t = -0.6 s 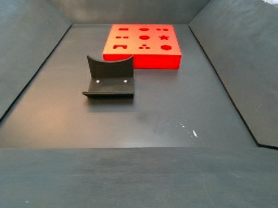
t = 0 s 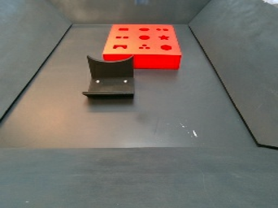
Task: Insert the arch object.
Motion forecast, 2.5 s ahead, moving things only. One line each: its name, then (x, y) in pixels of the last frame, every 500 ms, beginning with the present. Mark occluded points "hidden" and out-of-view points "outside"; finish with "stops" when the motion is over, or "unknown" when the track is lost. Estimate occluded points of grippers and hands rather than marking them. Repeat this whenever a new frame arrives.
blue arch peg: (142, 1) (134, 9) (125, 18) (117, 26) (118, 28) (119, 29)

